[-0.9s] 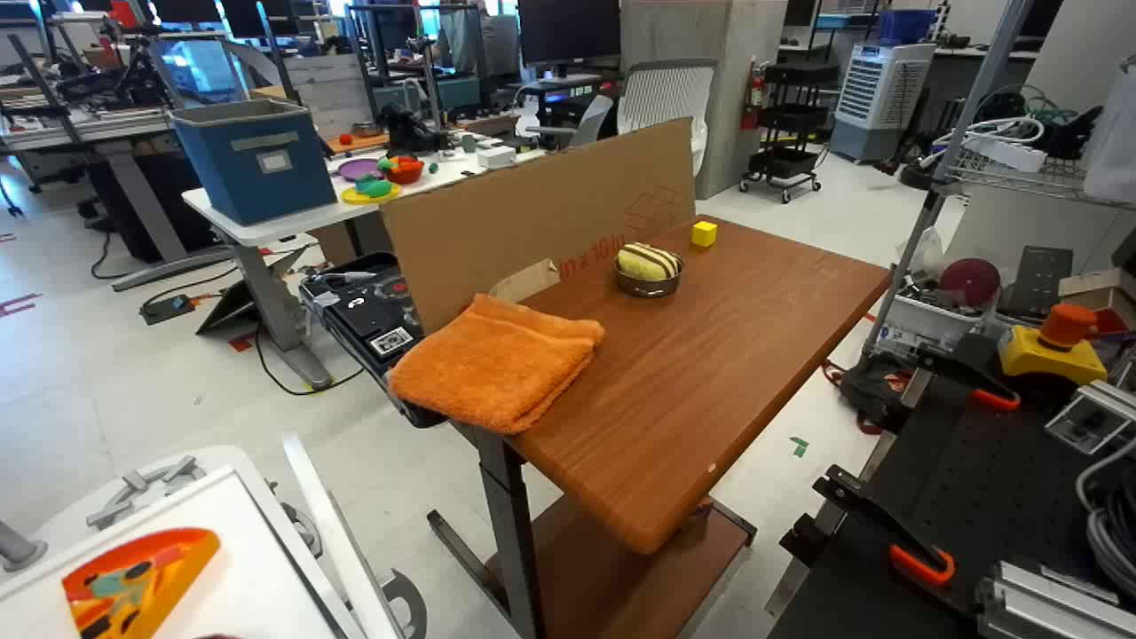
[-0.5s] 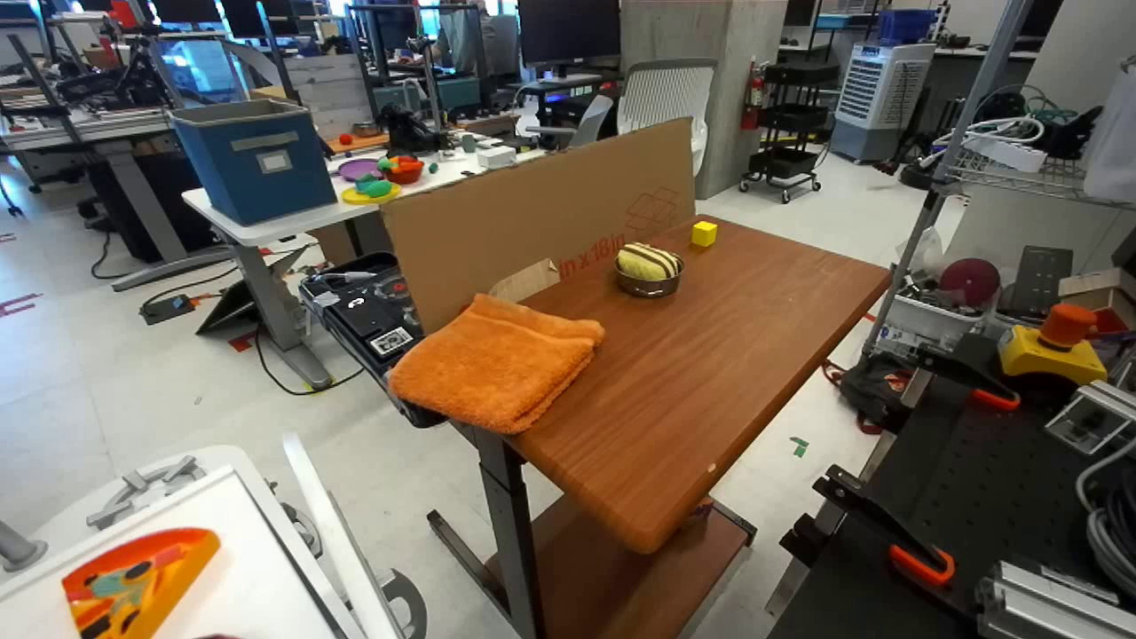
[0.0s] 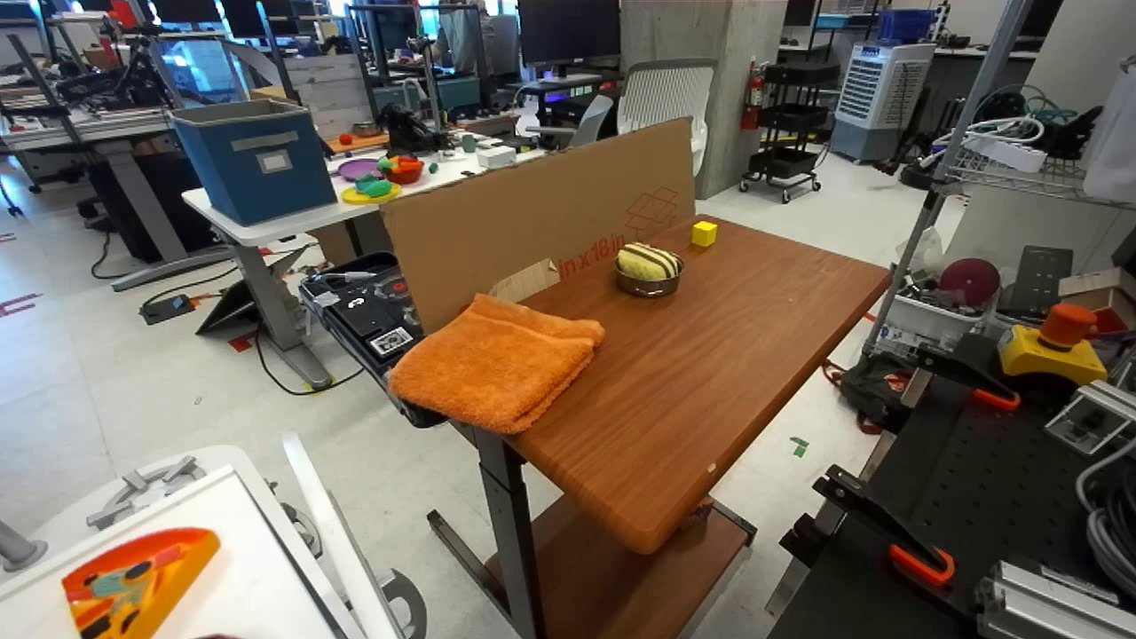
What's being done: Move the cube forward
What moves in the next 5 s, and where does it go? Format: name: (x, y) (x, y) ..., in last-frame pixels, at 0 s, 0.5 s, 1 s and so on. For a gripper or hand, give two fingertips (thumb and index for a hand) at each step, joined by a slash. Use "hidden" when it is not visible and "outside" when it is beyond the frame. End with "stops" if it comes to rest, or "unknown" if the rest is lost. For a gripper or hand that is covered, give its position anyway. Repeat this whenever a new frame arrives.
yellow cube: (705, 234) (705, 234) (705, 234) (705, 234) (705, 234) (705, 234) (705, 234) (705, 234) (709, 230) (732, 219) (785, 240)
human hand: outside outside outside outside outside (1113, 234)/(1092, 210) (1096, 249)/(1076, 228) (1090, 260)/(1070, 242) outside outside outside
gripper: outside outside (1049, 110)/(1009, 142) (888, 153)/(852, 185) (789, 160)/(752, 186) (750, 169)/(715, 193) (734, 208)/(703, 233) (716, 227)/(690, 248) (708, 234)/(697, 243) (734, 218)/(726, 227) (782, 228)/(775, 238)

